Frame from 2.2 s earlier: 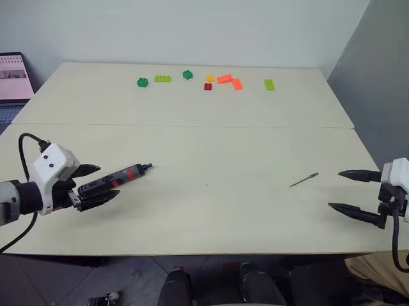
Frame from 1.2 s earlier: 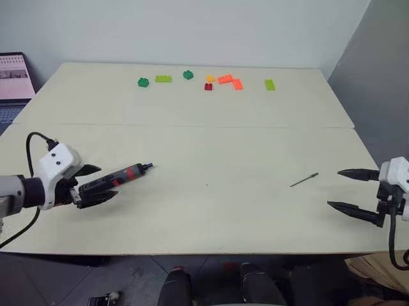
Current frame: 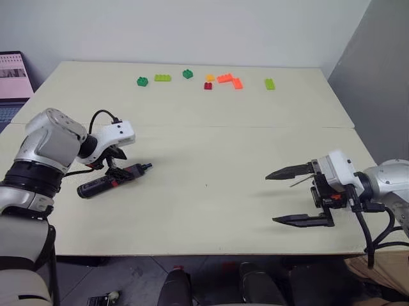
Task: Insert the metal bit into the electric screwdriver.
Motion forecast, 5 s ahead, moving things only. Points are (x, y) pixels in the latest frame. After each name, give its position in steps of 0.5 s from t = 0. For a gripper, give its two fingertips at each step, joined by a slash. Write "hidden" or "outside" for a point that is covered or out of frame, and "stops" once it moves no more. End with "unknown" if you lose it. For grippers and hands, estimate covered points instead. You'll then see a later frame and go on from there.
black and red electric screwdriver: (114, 180) (114, 180) (114, 180) (114, 180) (118, 178) (154, 157) (197, 131) (195, 136) (194, 139) (194, 141) (195, 142)
left gripper: (127, 159)/(134, 177) (130, 164)/(138, 183) (137, 164)/(144, 183) (140, 165)/(146, 179) (145, 163)/(149, 175) (173, 141)/(178, 150) (204, 111)/(212, 116) (194, 113)/(206, 117) (191, 117)/(204, 121) (192, 119)/(205, 123) (192, 121)/(206, 125)
right gripper: (265, 178)/(272, 219) (259, 177)/(269, 219) (258, 177)/(268, 219) (258, 178)/(268, 220) (258, 179)/(268, 221) (265, 172)/(272, 213) (273, 150)/(273, 189) (271, 132)/(265, 169) (278, 136)/(275, 170) (293, 149)/(296, 180) (308, 163)/(316, 190)

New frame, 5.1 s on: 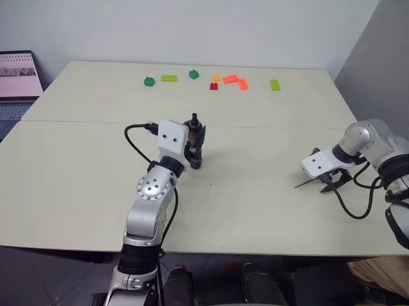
black and red electric screwdriver: (195, 143) (197, 142) (201, 140) (204, 142) (204, 146) (202, 145) stops
thin metal bit: (309, 181) (296, 171) (281, 158) (261, 125) (240, 82) (221, 78) (205, 84) (201, 89) (199, 89) (200, 93) (201, 95)
left gripper: (192, 122)/(206, 126) (195, 120)/(208, 124) (198, 118)/(212, 122) (202, 120)/(215, 124) (202, 125)/(216, 129) (200, 124)/(214, 128) stops
right gripper: (311, 166)/(320, 192) (299, 162)/(304, 178) (283, 154)/(285, 163) (262, 128)/(261, 131) (239, 91)/(237, 94) (220, 88)/(219, 92) (205, 93)/(203, 97) (201, 97)/(199, 100) (200, 96)/(198, 99) (200, 99)/(198, 102) (200, 101)/(198, 104)

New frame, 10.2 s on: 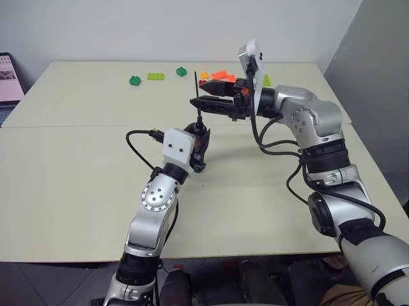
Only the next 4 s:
black and red electric screwdriver: (198, 145) (198, 145) (198, 145) (198, 145) (198, 145) (198, 145) (195, 142) (190, 131) (202, 145)
thin metal bit: (197, 95) (198, 94) (199, 94) (199, 96) (200, 98) (200, 98) (202, 94) (228, 117) (243, 147)
left gripper: (196, 124)/(210, 129) (196, 124)/(210, 129) (196, 124)/(210, 129) (196, 124)/(210, 129) (196, 124)/(210, 129) (196, 124)/(210, 129) (196, 120)/(209, 126) (200, 125)/(204, 136) (213, 142)/(216, 152)
right gripper: (199, 86)/(190, 101) (197, 90)/(192, 98) (196, 94)/(193, 98) (194, 98)/(190, 106) (193, 101)/(188, 113) (199, 99)/(194, 114) (220, 94)/(213, 114) (288, 118)/(277, 148) (303, 133)/(293, 171)

